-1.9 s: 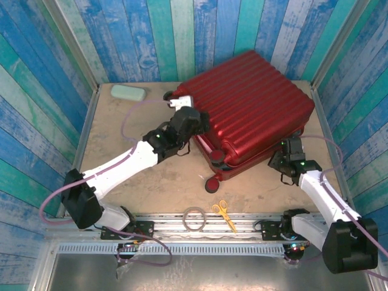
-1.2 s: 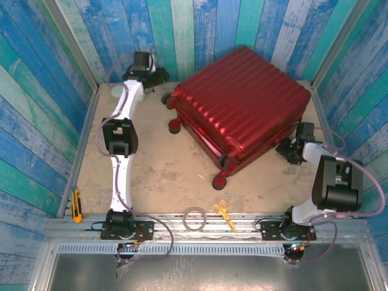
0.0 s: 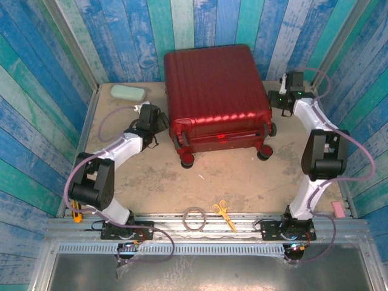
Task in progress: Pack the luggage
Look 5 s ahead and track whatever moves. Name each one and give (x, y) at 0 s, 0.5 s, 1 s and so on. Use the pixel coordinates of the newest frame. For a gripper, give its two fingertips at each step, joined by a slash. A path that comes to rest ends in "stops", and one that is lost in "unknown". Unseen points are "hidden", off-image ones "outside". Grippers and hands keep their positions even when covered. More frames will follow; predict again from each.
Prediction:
red hard-shell suitcase: (217, 100) (217, 100) (216, 101) (216, 100) (217, 100) (220, 101) (228, 99) (235, 97) stops
robot's left gripper: (150, 125)/(166, 118) (143, 136)/(160, 128) (139, 136)/(157, 128) (138, 139)/(157, 131) (148, 137)/(165, 132) (164, 142)/(177, 137) (179, 145)/(189, 137) (184, 145)/(200, 141) (167, 141)/(184, 145) (186, 142)/(195, 150) (188, 144)/(193, 153)
robot's right gripper: (266, 99)/(281, 102) (264, 106)/(284, 107) (257, 134)/(276, 133) (257, 131)/(267, 129) (267, 123)/(278, 121) (271, 129)/(288, 128) (251, 118)/(272, 116) (215, 133)/(235, 127) (204, 139)/(223, 133) (207, 136)/(217, 132) (209, 138)/(219, 134)

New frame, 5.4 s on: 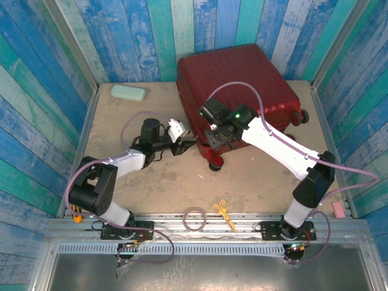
red hard-shell suitcase: (235, 98) (235, 98) (236, 98) (234, 99) (233, 100) (230, 101) (226, 103) (222, 105) stops
robot's left gripper: (191, 133)/(196, 142) (195, 136)/(198, 142) (197, 142)/(197, 142) (198, 150)/(198, 150) (198, 155)/(198, 156) (208, 159)/(208, 159) (217, 159)/(218, 159) (222, 156)/(223, 156) stops
robot's right gripper: (211, 141)/(221, 136) (213, 141)/(223, 136) (213, 141)/(222, 136) (211, 142)/(221, 137) (204, 145)/(214, 141) (198, 146)/(208, 144) (186, 146)/(196, 145) (169, 141)/(179, 141) (199, 128)/(218, 118) (254, 137)/(275, 134) (260, 137)/(280, 135)

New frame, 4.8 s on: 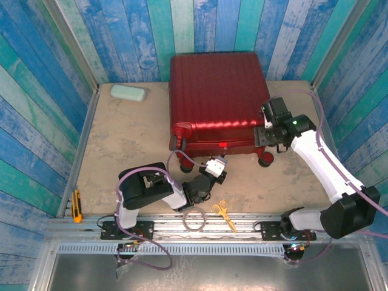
red hard-shell suitcase: (219, 106) (220, 106) (216, 107) (212, 108) (209, 109) (206, 108) stops
robot's left gripper: (223, 157)/(224, 157) (224, 157)/(224, 157) (227, 157)/(227, 157) (242, 160)/(242, 160) (252, 159)/(254, 161) (238, 161)/(253, 179) (243, 133)/(268, 146) (253, 140)/(269, 149) (245, 140)/(260, 148) (247, 140)/(260, 145) (243, 140)/(256, 143)
robot's right gripper: (257, 138)/(276, 135) (264, 135)/(281, 134) (262, 136)/(272, 135) (249, 145)/(260, 143) (244, 147)/(254, 146) (244, 135)/(263, 134) (277, 142)/(298, 146) (277, 149)/(297, 155) (274, 151)/(294, 156) (264, 148)/(281, 150) (251, 153)/(266, 152)

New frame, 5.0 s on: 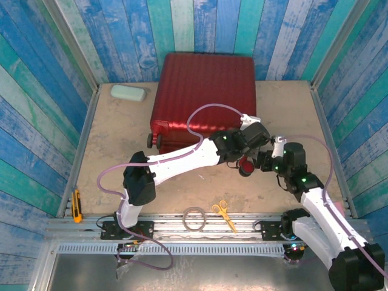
red hard-shell suitcase: (204, 106) (203, 104) (202, 104) (202, 103) (202, 101) stops
robot's left gripper: (243, 140)/(256, 143) (240, 138)/(252, 140) (241, 139)/(252, 140) (241, 139)/(252, 141) (241, 139)/(252, 141) (238, 135)/(249, 137) (235, 136)/(245, 140) (228, 135)/(239, 139) (224, 130)/(235, 133) (226, 134)/(236, 137) (215, 137)/(225, 142)
robot's right gripper: (251, 153)/(265, 152) (242, 160)/(256, 157) (235, 163)/(249, 158) (252, 156)/(263, 155) (240, 160)/(252, 156) (242, 152)/(243, 152) (244, 151)/(244, 151) (243, 146)/(243, 146) (242, 146)/(242, 146) (249, 145)/(249, 145) (252, 129)/(252, 129)

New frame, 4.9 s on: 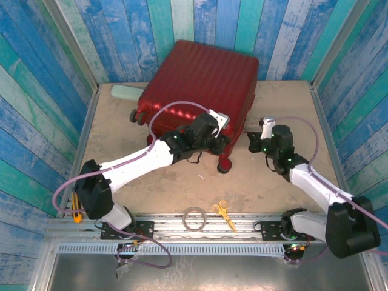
red hard-shell suitcase: (198, 99) (205, 104) (210, 108) (211, 107) (211, 106) (210, 105) (209, 104) (205, 106) (202, 108) stops
robot's left gripper: (218, 136)/(227, 141) (203, 144)/(210, 153) (195, 150)/(201, 161) (163, 139)/(180, 155) (141, 133)/(157, 129) (146, 116)/(161, 113) (134, 101)/(153, 100) (133, 113)/(148, 107) (133, 112)/(154, 114) (146, 112)/(166, 119) (151, 108)/(168, 115)
robot's right gripper: (251, 133)/(251, 133) (271, 109)/(271, 109) (280, 99)/(280, 99) (299, 91)/(307, 94) (272, 81)/(276, 82) (258, 94)/(260, 94) (254, 107)/(258, 105) (259, 114)/(266, 114) (268, 130)/(279, 130) (247, 146)/(258, 142) (252, 147)/(254, 147)

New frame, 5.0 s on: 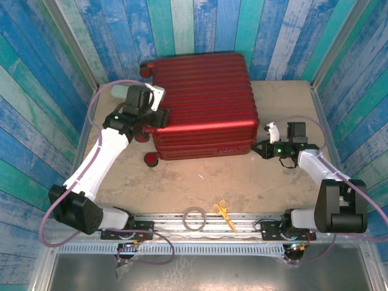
red hard-shell suitcase: (202, 107) (202, 107) (202, 107) (204, 105) (205, 104) (205, 103) (207, 101) (209, 98) (212, 95) stops
robot's left gripper: (151, 108)/(168, 115) (154, 109)/(166, 113) (158, 108)/(168, 110) (136, 127)/(148, 122) (150, 143)/(154, 130) (155, 133)/(157, 119) (155, 126)/(156, 114) (154, 117)/(157, 106) (152, 115)/(157, 104) (150, 115)/(157, 108) (140, 94)/(163, 105)
robot's right gripper: (252, 147)/(254, 147) (252, 147)/(252, 147) (249, 150)/(249, 150) (254, 146)/(254, 146) (255, 144)/(255, 144) (255, 145)/(255, 145) (255, 145)/(255, 145) (254, 144)/(254, 144) (256, 142)/(256, 142) (266, 132)/(266, 132) (267, 136)/(267, 136)

